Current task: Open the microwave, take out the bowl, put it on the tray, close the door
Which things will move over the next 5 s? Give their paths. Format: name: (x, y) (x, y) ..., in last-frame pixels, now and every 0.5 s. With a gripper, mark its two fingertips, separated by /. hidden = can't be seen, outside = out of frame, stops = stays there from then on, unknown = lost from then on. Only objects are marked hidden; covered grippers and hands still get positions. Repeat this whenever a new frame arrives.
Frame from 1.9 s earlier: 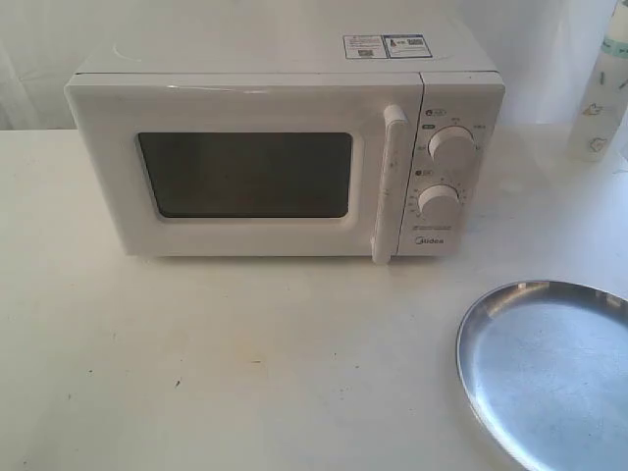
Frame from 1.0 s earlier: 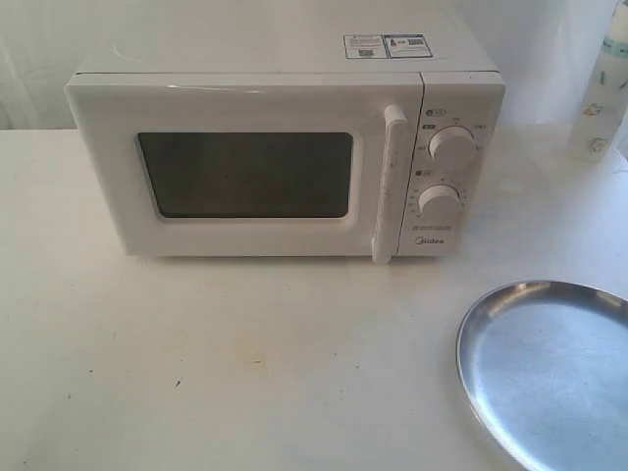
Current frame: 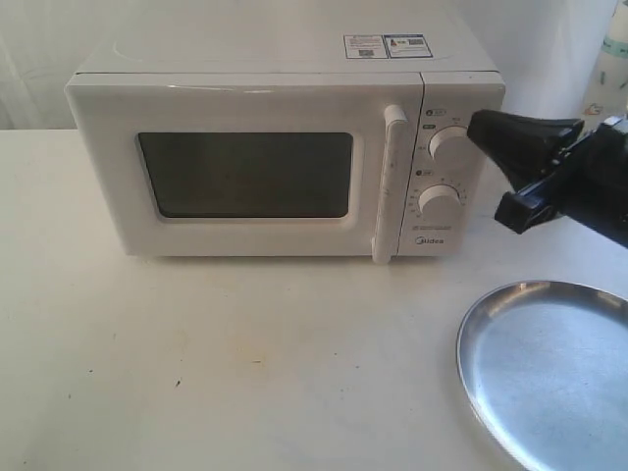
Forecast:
white microwave door: (247, 168) (247, 168) (247, 168) (247, 168) (247, 168) (245, 183) (239, 204) (222, 220) (137, 259) (65, 287) (61, 285)
black robot gripper: (469, 132)/(476, 117) (394, 232)/(438, 197) (371, 194)/(413, 165) (365, 146)/(402, 141) (366, 145)/(402, 141) (353, 179)/(376, 166) (335, 229)/(361, 210) (341, 265)/(369, 214) (334, 240)/(350, 210) (312, 203)/(323, 187) (211, 200)/(239, 174)

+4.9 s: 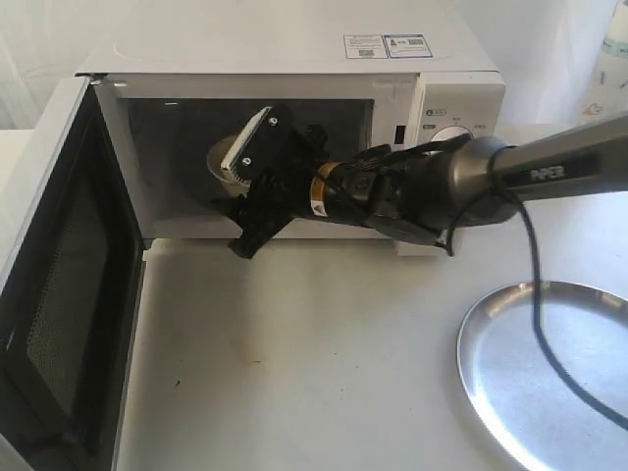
white microwave door: (61, 285) (61, 285) (61, 285) (61, 285) (61, 285) (61, 285) (61, 285) (61, 285) (102, 269) (230, 213) (247, 168)
cream patterned bowl: (255, 167) (234, 164) (412, 233) (561, 290) (585, 298) (584, 304) (583, 309) stops
black robot gripper: (212, 204)/(244, 176) (206, 182)/(216, 170) (382, 253)/(391, 240) (527, 313)/(537, 299) (529, 313)/(540, 299) (433, 259)/(446, 245) (338, 205)/(352, 191) (206, 154)/(222, 138) (9, 158)/(17, 121) (56, 245)/(45, 165) (214, 183)/(214, 132)

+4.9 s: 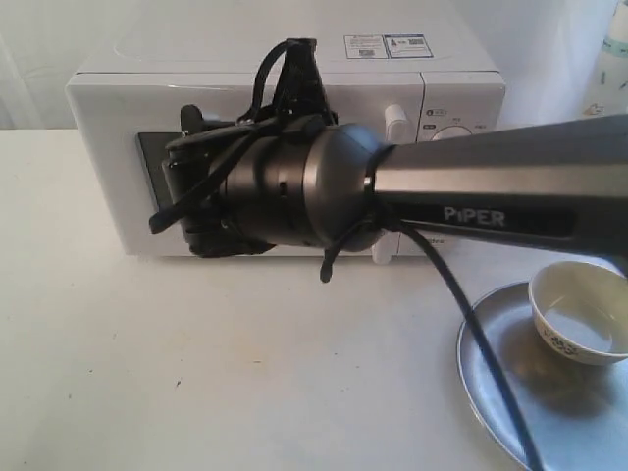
black robot gripper: (192, 172)/(191, 118) (302, 227)/(305, 191) (411, 283)/(419, 263) (477, 316)/(487, 307) outside outside outside outside outside outside outside

